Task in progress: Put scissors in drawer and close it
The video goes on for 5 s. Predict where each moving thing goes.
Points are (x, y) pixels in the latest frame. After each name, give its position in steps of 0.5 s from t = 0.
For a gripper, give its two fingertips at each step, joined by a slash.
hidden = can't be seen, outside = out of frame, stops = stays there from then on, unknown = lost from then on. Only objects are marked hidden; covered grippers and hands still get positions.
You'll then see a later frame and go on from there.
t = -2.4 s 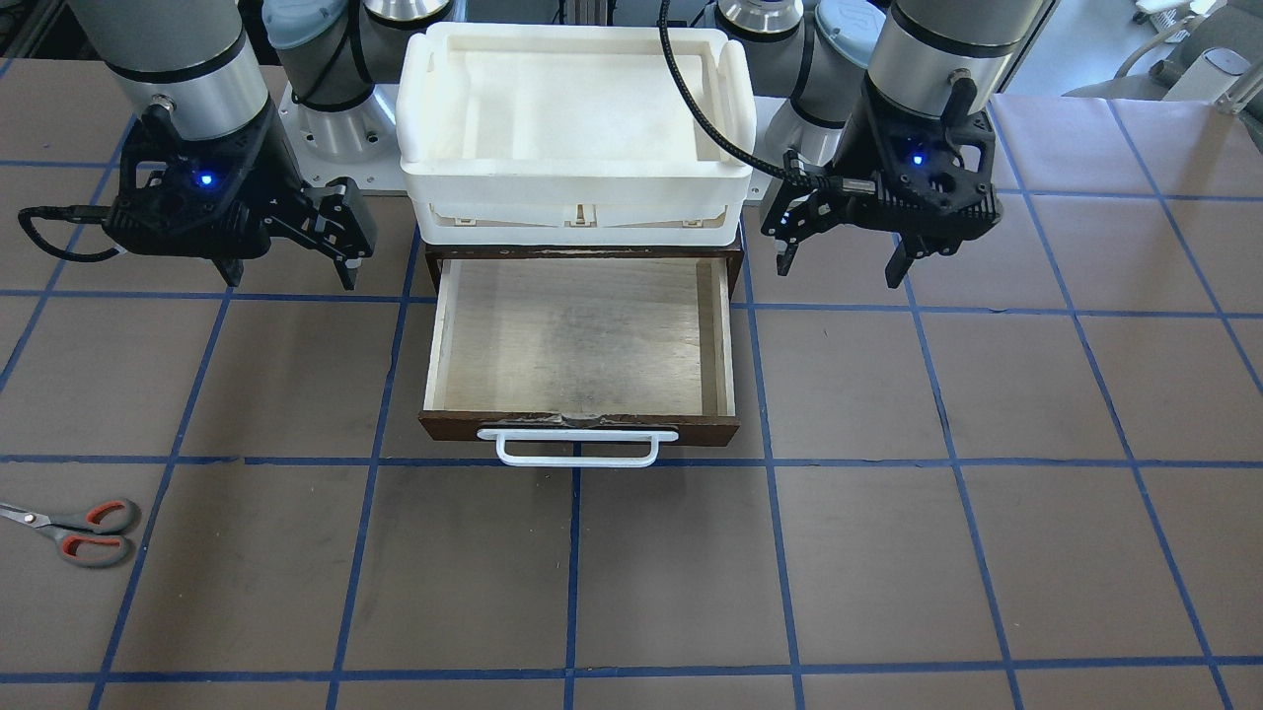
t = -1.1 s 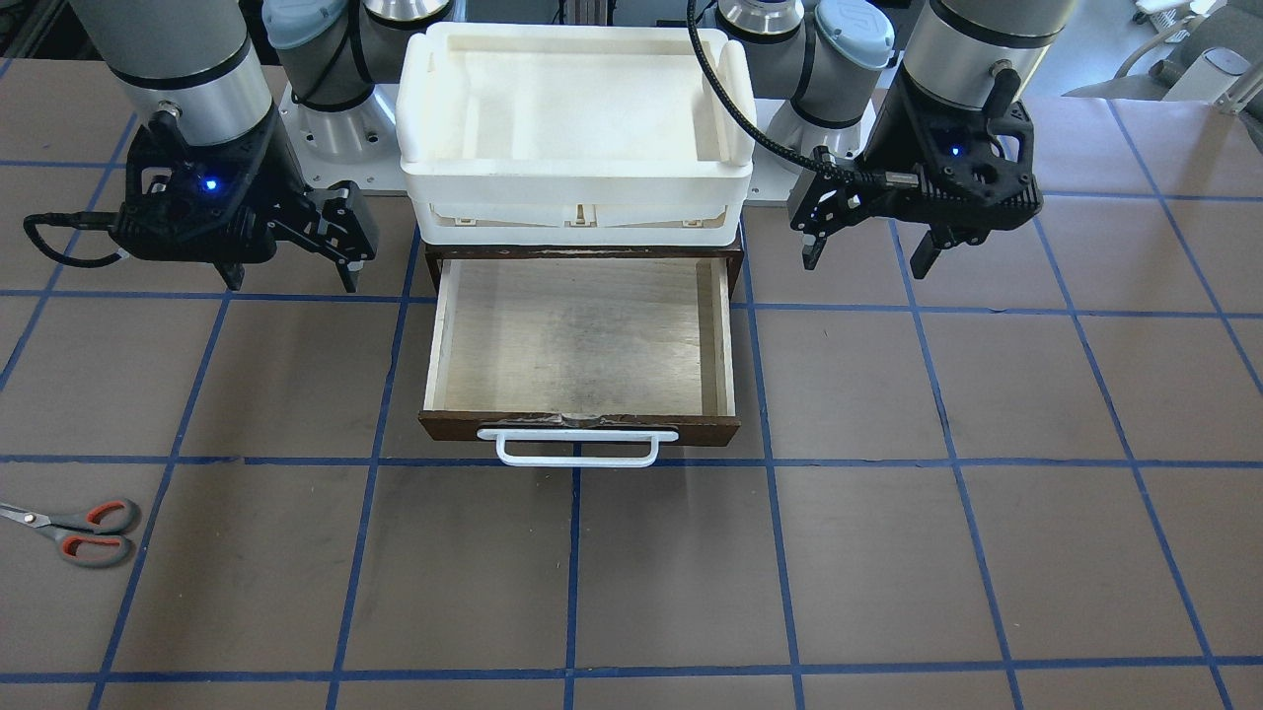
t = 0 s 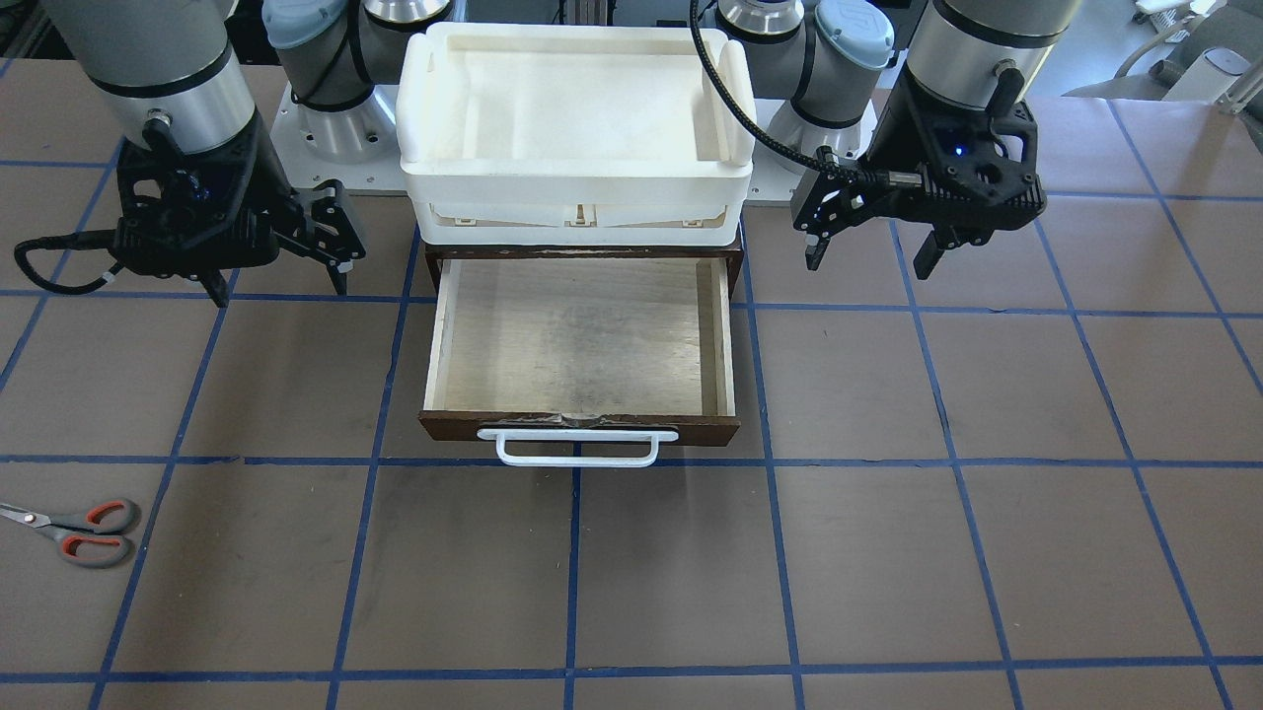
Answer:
left gripper: (221, 306)/(341, 294) (151, 379)/(260, 342) (81, 452)/(179, 390) (12, 525)/(98, 438) (16, 554)/(51, 465) (10, 579)/(43, 484) (4, 603)/(39, 501) (16, 578)/(38, 508) (25, 556)/(36, 517) (20, 550)/(28, 522) (15, 542)/(24, 516)

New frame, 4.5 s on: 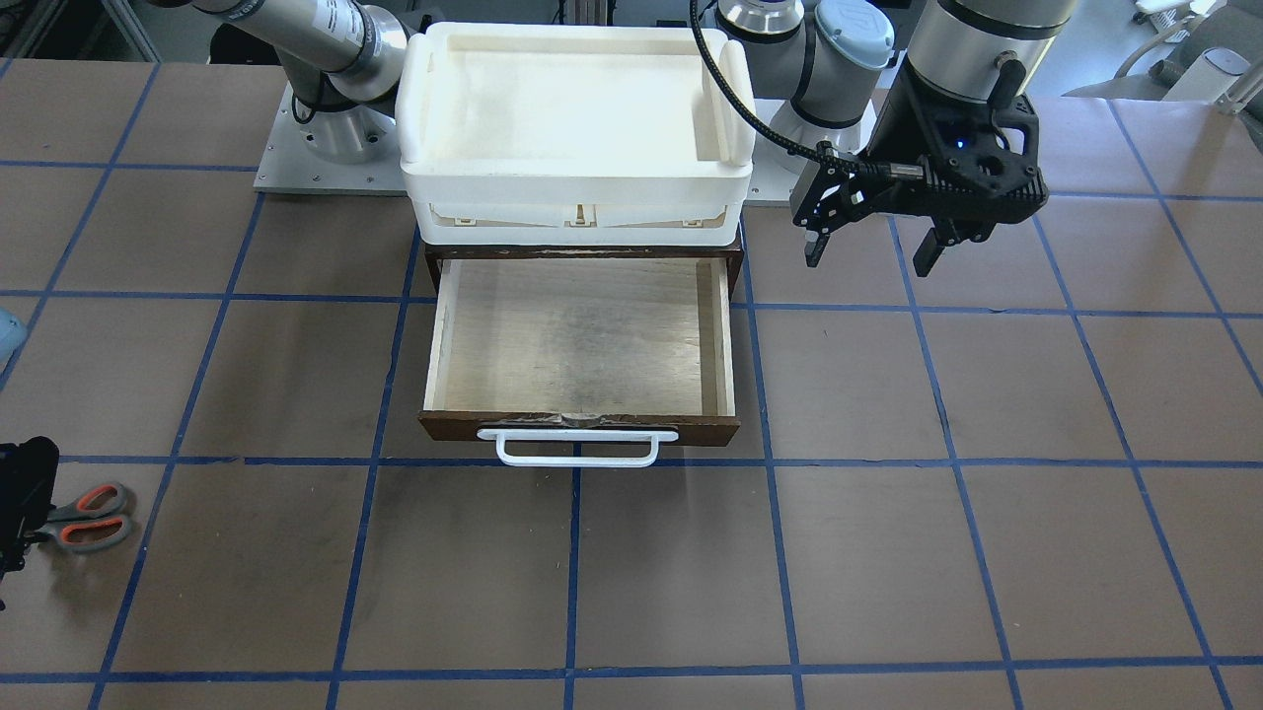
scissors with orange-grey handles: (61, 525) (60, 519) (60, 513) (99, 495) (238, 446) (377, 396) (483, 365) (561, 349) (589, 352) (590, 366) (590, 369)
left gripper: (20, 550)/(28, 523) (15, 542)/(24, 516) (11, 534)/(20, 510) (47, 514)/(57, 490) (188, 464)/(197, 439) (328, 414)/(336, 387) (444, 384)/(450, 357) (541, 370)/(544, 342) (571, 372)/(573, 345) (566, 382)/(568, 356) (532, 380)/(559, 349)

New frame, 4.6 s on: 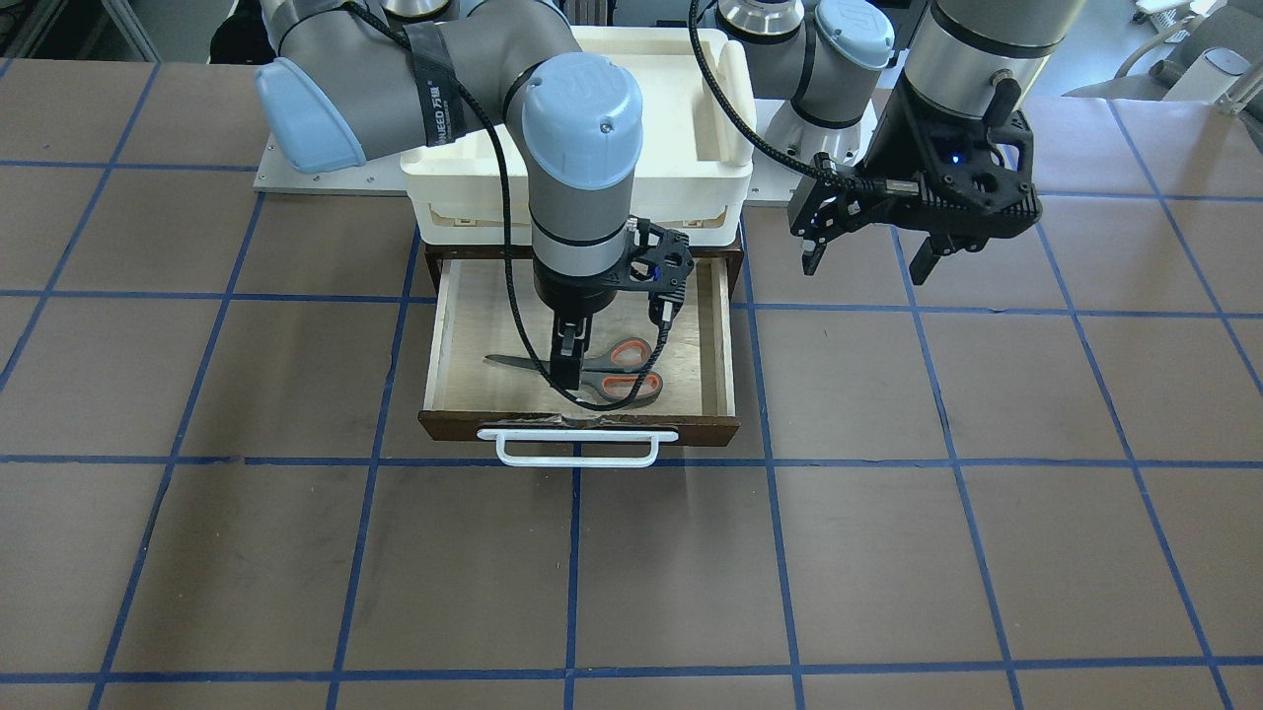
left gripper: (564, 385)/(566, 359) (522, 378)/(557, 346) (479, 372)/(547, 333) (447, 366)/(541, 323) (444, 362)/(540, 322) (440, 358)/(539, 320) (422, 353)/(525, 319) (364, 343)/(473, 317) (299, 323)/(412, 304) (234, 302)/(352, 292) (190, 285)/(310, 280)
right gripper: (807, 274)/(916, 284) (802, 278)/(910, 288) (797, 281)/(904, 293) (791, 285)/(897, 297) (781, 288)/(887, 300) (772, 292)/(877, 303) (752, 307)/(857, 319) (700, 352)/(809, 367) (630, 406)/(748, 416) (560, 460)/(687, 464) (509, 509)/(634, 509)

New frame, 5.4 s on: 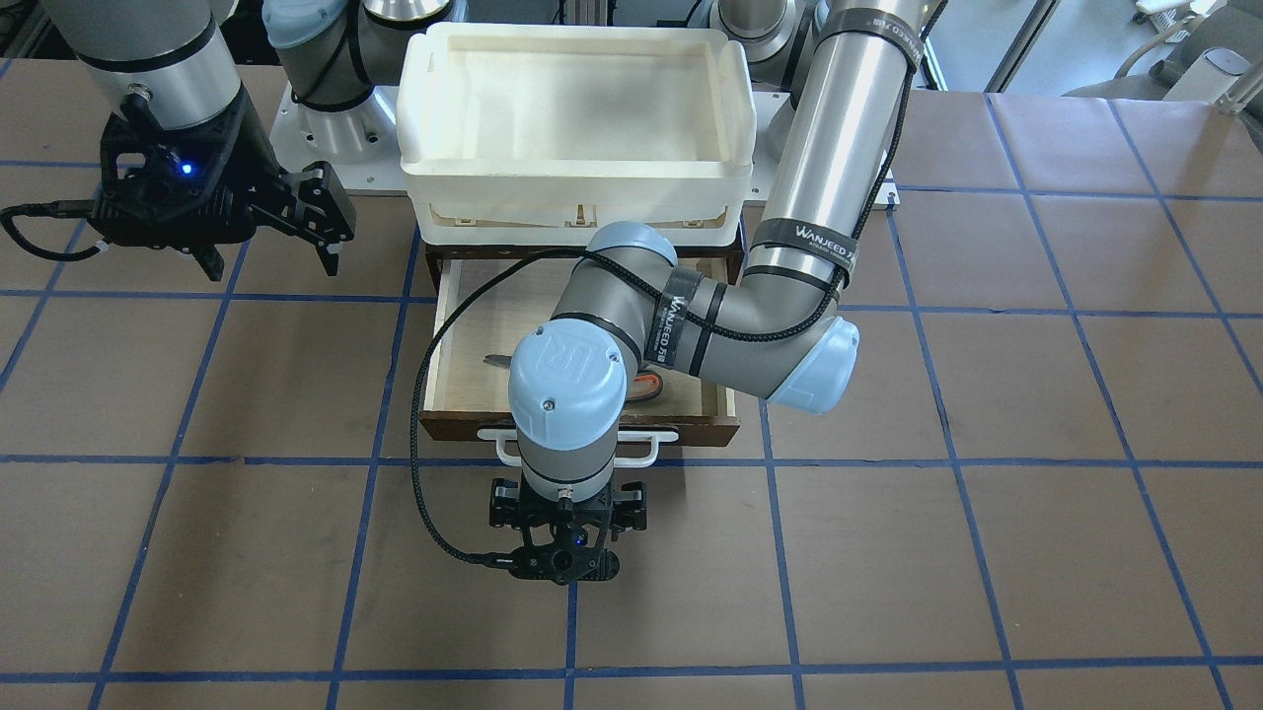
scissors with orange-grey handles: (590, 369) (590, 369) (591, 364) (592, 360) (592, 348) (593, 329) (594, 311) (594, 286) (594, 270) hidden hidden
wooden drawer with white handle: (580, 355) (580, 355) (582, 350) (583, 344) (584, 334) (584, 320) (584, 305) (585, 289) (585, 273) (583, 260) (582, 259)
left gripper: (215, 280)/(334, 274) (217, 280)/(334, 274) (217, 281)/(334, 276) (217, 282)/(334, 277) (218, 284)/(334, 280) (219, 289)/(335, 286) (221, 295)/(335, 291) (207, 294)/(324, 291) stops
right gripper: (527, 536)/(610, 536) (540, 531)/(603, 531) (545, 523)/(596, 523) (550, 515)/(590, 515) (552, 500)/(585, 500) (551, 476)/(584, 476) (551, 452)/(582, 452) (554, 423)/(585, 423) (555, 393)/(586, 393) (550, 362)/(581, 362) (541, 353)/(608, 355)

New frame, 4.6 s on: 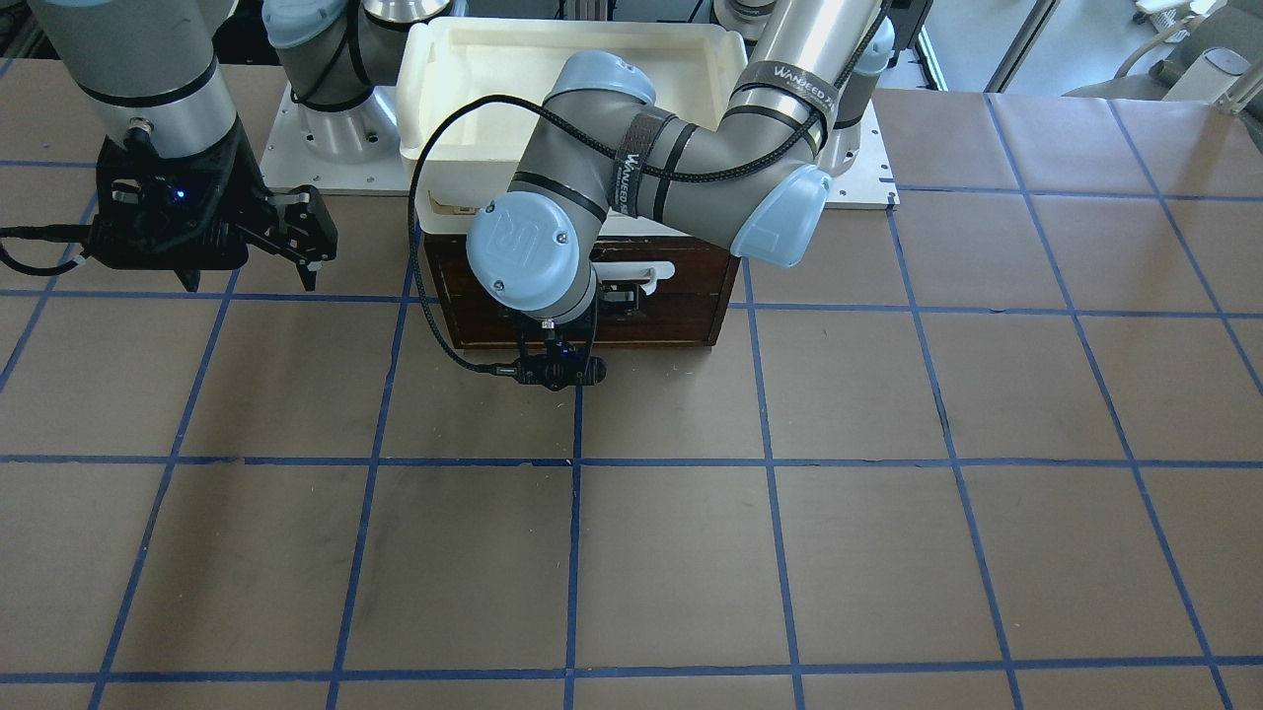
left gripper: (191, 292)/(310, 290) (202, 287)/(319, 284) (212, 282)/(328, 278) (217, 280)/(333, 275) (221, 279)/(338, 271) (217, 278)/(333, 271) (208, 278)/(324, 273) (202, 278)/(319, 274) stops
right gripper: (549, 355)/(580, 355) (538, 353)/(617, 355) (534, 347)/(653, 351) (580, 304)/(694, 309) (627, 261)/(736, 267) (687, 231)/(793, 239) (754, 208)/(859, 219) (791, 198)/(897, 212) (796, 205)/(903, 219) (800, 211)/(908, 225) (800, 215)/(909, 228)

